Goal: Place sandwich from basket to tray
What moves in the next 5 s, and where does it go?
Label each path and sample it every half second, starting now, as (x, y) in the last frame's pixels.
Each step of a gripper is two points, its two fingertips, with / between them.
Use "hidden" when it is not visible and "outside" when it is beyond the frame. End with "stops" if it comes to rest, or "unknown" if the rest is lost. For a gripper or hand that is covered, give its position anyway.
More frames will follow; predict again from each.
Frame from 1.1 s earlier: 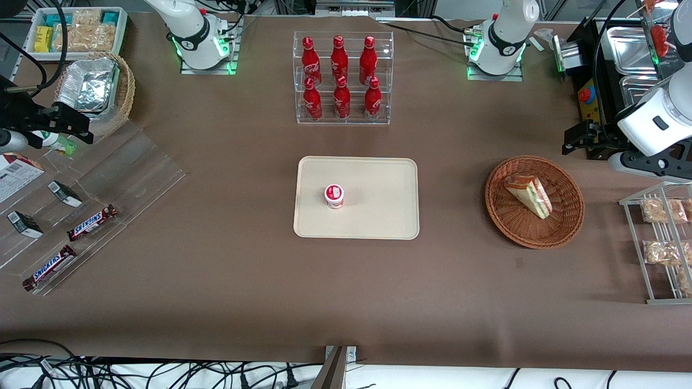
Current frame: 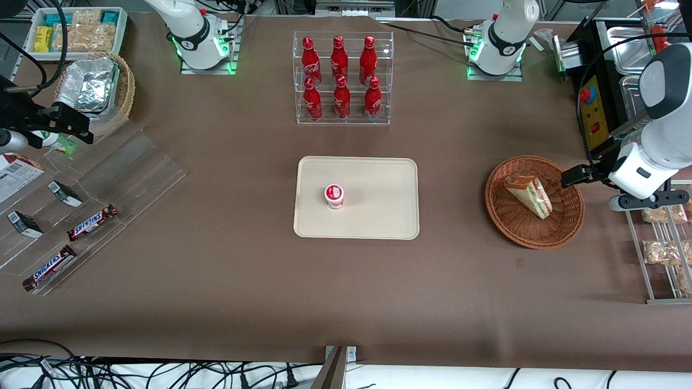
wrapped triangular sandwich: (530, 196) (530, 196) (530, 196) (530, 196) (530, 196) (530, 196) (536, 196) (548, 188) (529, 180) (469, 177) (423, 179)
gripper: (564, 184)/(602, 180) (550, 194)/(581, 181) (534, 198)/(560, 182) (522, 199)/(544, 182) (520, 201)/(541, 185) (523, 199)/(534, 190) (533, 196)/(539, 192) (545, 187)/(550, 184) (541, 175)/(547, 173) (466, 163)/(472, 163) (419, 160)/(425, 161)

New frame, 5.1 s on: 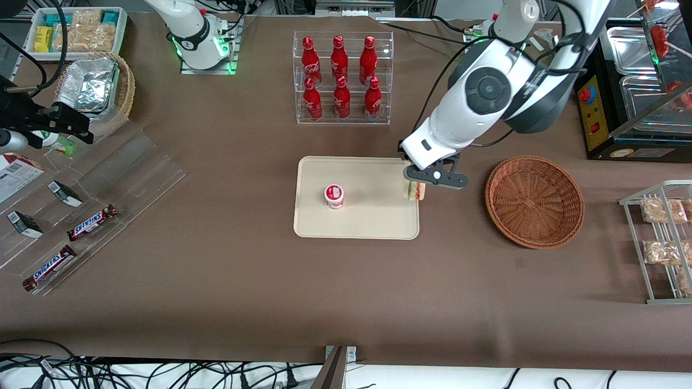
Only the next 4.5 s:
wrapped triangular sandwich: (414, 180) (400, 188) (389, 193) stops
gripper: (412, 164)/(418, 165) (390, 178)/(395, 179) (384, 185)/(389, 185) (380, 186)/(391, 188) (371, 189)/(400, 192) (398, 203)/(432, 201) (451, 214)/(488, 204) (483, 210)/(520, 200) (531, 187)/(572, 180) (565, 159)/(609, 162)

